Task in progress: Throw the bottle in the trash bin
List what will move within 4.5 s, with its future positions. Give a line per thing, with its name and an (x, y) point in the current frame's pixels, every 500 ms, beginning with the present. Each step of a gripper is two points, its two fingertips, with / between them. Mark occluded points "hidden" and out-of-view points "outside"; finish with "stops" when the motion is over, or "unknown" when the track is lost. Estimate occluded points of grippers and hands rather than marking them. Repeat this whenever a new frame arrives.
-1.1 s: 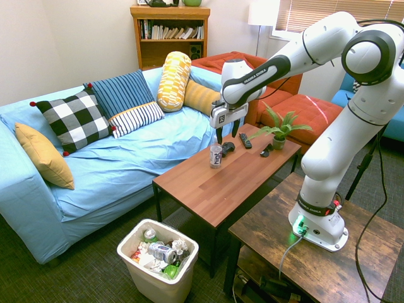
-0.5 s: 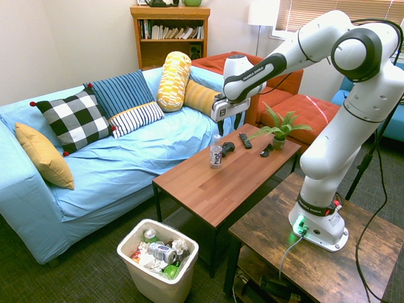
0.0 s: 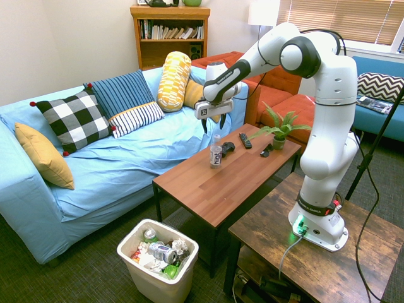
clear plastic water bottle: (216, 153) (216, 153) (216, 153) (216, 153) (215, 152) (207, 145) (184, 145) (155, 195) (147, 223) (144, 222)
robot gripper: (206, 133)/(221, 129) (207, 139)/(222, 134) (208, 143)/(223, 139) (209, 145)/(223, 140) (210, 144)/(221, 141) (204, 137)/(213, 135) (183, 136)/(191, 134) (152, 188)/(160, 183) (142, 218)/(149, 212) (138, 218)/(146, 211)

